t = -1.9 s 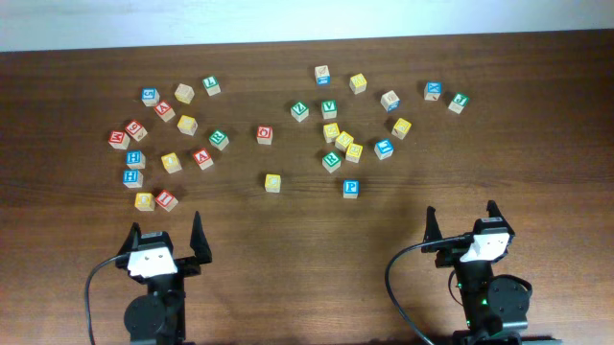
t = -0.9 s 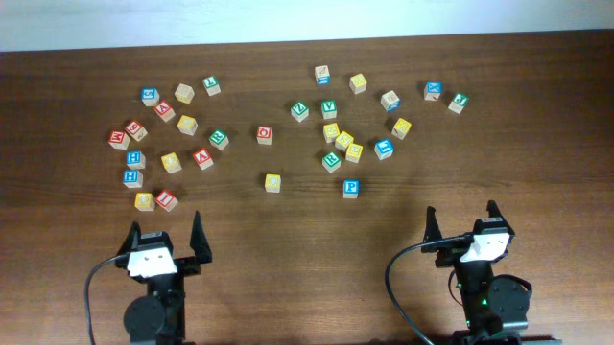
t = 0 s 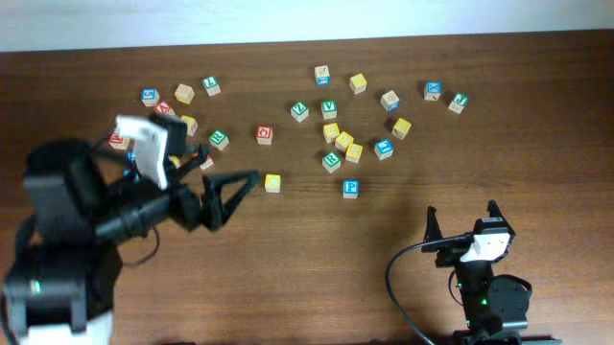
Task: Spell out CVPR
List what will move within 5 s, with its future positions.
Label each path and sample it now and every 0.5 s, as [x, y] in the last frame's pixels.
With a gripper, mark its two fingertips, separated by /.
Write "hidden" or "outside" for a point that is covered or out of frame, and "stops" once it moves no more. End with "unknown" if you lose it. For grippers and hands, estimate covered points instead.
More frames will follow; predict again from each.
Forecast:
robot's left gripper: [208, 151]/[250, 173] [230, 201]/[276, 199] [229, 175]/[274, 173] [254, 185]/[293, 184] [261, 186]/[292, 188] [266, 184]/[285, 185] [271, 185]/[279, 185] [260, 200]/[268, 200] [276, 236]/[283, 235] [270, 229]/[278, 229] [268, 232]/[282, 231]

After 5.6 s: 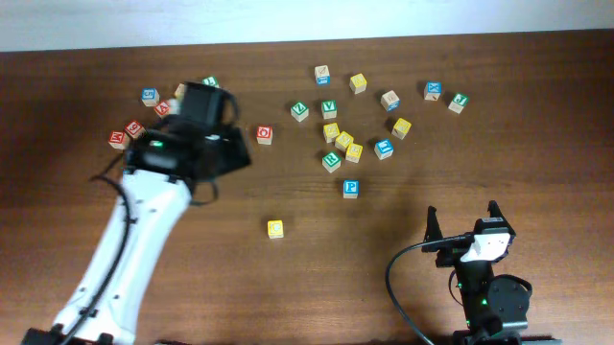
robot's left gripper: [199, 166]/[240, 150] [185, 169]/[229, 153] [208, 166]/[254, 155] [184, 173]/[226, 154] [183, 172]/[221, 148] [195, 171]/[234, 149] [193, 173]/[233, 151] [192, 171]/[232, 149] [150, 166]/[188, 139] [146, 165]/[188, 146] [147, 174]/[186, 150]

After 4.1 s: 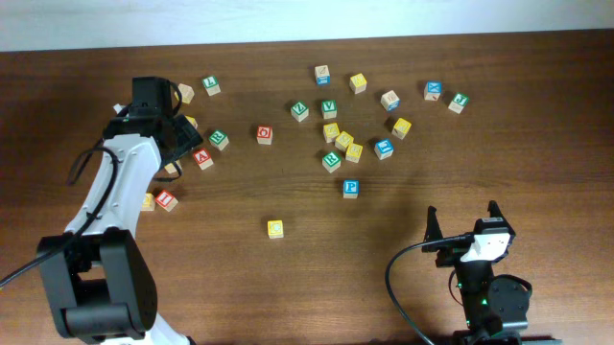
robot's left gripper: [148, 167]/[186, 141] [141, 168]/[183, 148] [157, 171]/[194, 146] [213, 166]/[254, 152] [174, 184]/[217, 166] [132, 192]/[173, 165] stops
robot's right gripper: [432, 208]/[482, 204] [432, 208]/[482, 204] [432, 208]/[482, 204] [432, 208]/[482, 204] [435, 203]/[486, 199] [415, 243]/[466, 199] [376, 76]/[409, 42] [303, 89]/[335, 75] [314, 108]/[346, 104] [317, 105]/[338, 103] [320, 110]/[331, 109]

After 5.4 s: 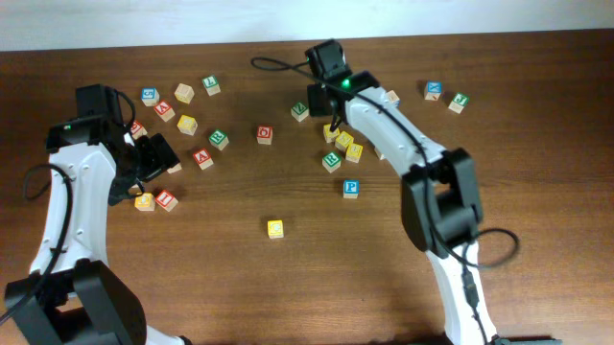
robot's right gripper: [323, 99]/[331, 98] [327, 163]/[335, 162] [305, 234]/[311, 234] [299, 226]/[308, 226] [297, 226]/[309, 226] [310, 179]/[353, 180] [325, 176]/[373, 181] [338, 156]/[384, 153] [338, 147]/[382, 143] [328, 180]/[362, 179] [339, 190]/[360, 190]

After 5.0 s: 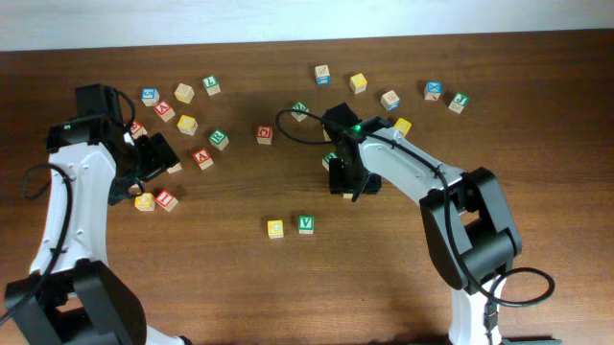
blue P letter block: [351, 189] [351, 189] [363, 203] hidden hidden hidden [340, 219] stops
robot's right gripper: [339, 190]/[360, 190] [343, 189]/[354, 189] [356, 203]/[364, 203] [331, 218]/[338, 217] [335, 218]/[342, 217] [331, 220]/[343, 219] [324, 199]/[343, 196] [315, 154]/[341, 144] [317, 166]/[332, 160] [324, 169]/[332, 166] [367, 198]/[375, 197]

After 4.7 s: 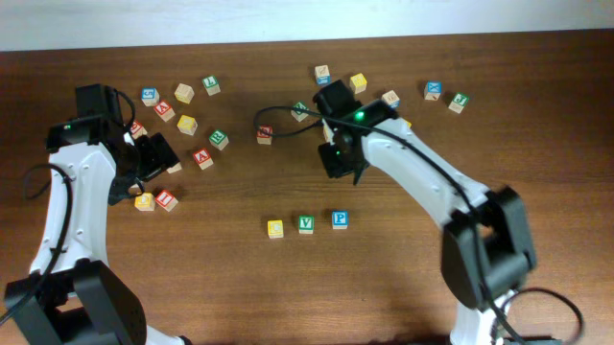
robot's left gripper: [131, 191]/[172, 164] [131, 191]/[172, 164] [131, 191]/[172, 164] [131, 191]/[172, 164] [131, 191]/[172, 163] [131, 191]/[172, 164] [131, 191]/[172, 164] [138, 190]/[177, 161] [196, 177]/[220, 171] [239, 215]/[239, 215] [256, 236]/[256, 236]
robot's right gripper: [337, 167]/[344, 164] [365, 215]/[374, 214] [359, 216]/[370, 215] [360, 221]/[372, 220] [353, 204]/[373, 203] [422, 169]/[465, 177] [414, 182]/[459, 197] [429, 204]/[437, 206] [430, 198]/[431, 199] [414, 203]/[415, 203] [385, 215]/[385, 215]

